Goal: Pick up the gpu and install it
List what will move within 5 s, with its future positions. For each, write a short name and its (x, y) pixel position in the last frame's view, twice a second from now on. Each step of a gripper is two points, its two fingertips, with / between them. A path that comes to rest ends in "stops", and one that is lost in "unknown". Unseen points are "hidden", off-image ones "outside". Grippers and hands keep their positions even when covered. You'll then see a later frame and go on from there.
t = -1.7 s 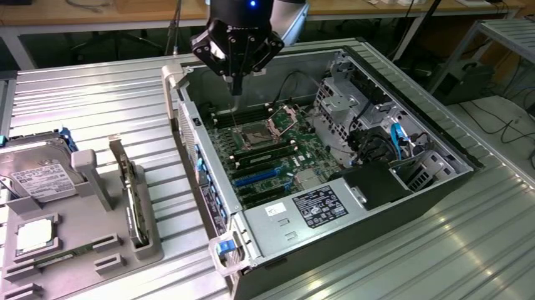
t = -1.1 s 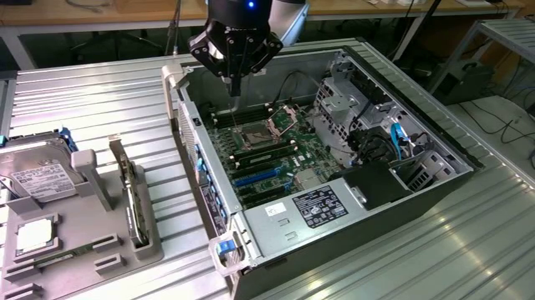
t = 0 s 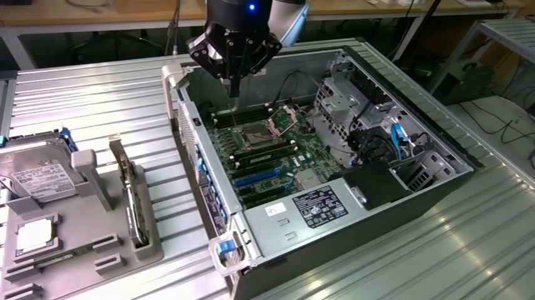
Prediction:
gripper: (233, 93)/(233, 93) (232, 95)/(231, 95) (229, 96)/(229, 97) (227, 98)/(227, 98) (226, 99)/(226, 99) (225, 100)/(225, 100) (224, 101)/(224, 101) (223, 102)/(223, 102) (222, 104)/(221, 104) stops

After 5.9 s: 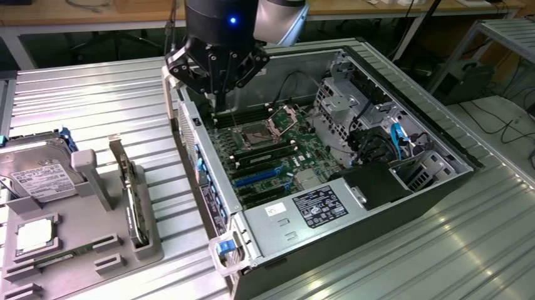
gripper: (219, 108)/(219, 108) (219, 109)/(219, 109) (218, 110)/(218, 110) (217, 112)/(217, 112) (217, 113)/(216, 113) (216, 115)/(216, 115) (216, 116)/(216, 116) (216, 118)/(216, 118) (216, 119)/(215, 120) stops

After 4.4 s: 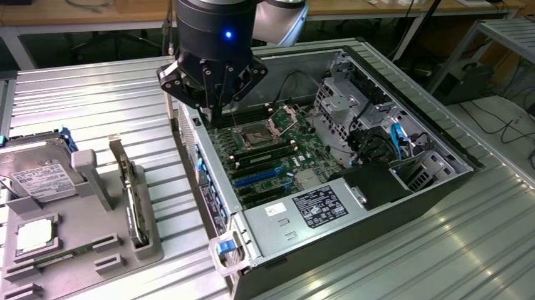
gripper: (215, 121)/(215, 121) (215, 123)/(215, 123) (215, 125)/(214, 125) (214, 126)/(214, 126) (214, 128)/(214, 128) (214, 131)/(214, 131) (214, 133)/(214, 133) (213, 136)/(213, 136) (213, 139)/(213, 139) (213, 141)/(213, 142) (213, 144)/(212, 144)

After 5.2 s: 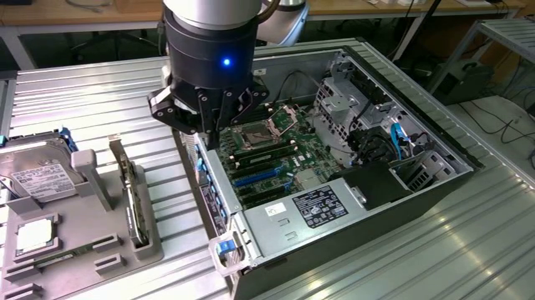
gripper: (213, 145)/(212, 145) (211, 147)/(211, 147) (209, 148)/(209, 148) (208, 150)/(207, 150) (207, 152)/(206, 152) (206, 155)/(206, 155) (206, 157)/(206, 157) (206, 159)/(205, 159) (205, 161)/(205, 161) (205, 163)/(205, 163) (205, 166)/(204, 166)

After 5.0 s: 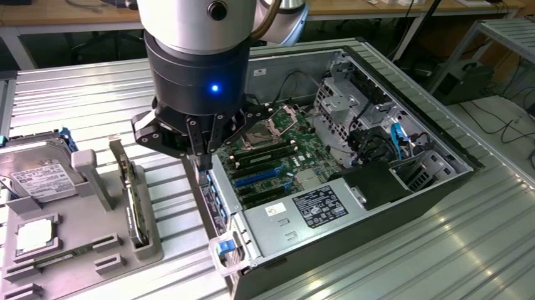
gripper: (205, 166)/(204, 166) (205, 168)/(204, 168) (204, 170)/(204, 171) (204, 173)/(204, 173) (204, 176)/(203, 176) (204, 179)/(203, 179) (203, 182)/(203, 182) (203, 185)/(203, 185) (203, 187)/(203, 188) (203, 191)/(203, 191) (203, 194)/(203, 194)

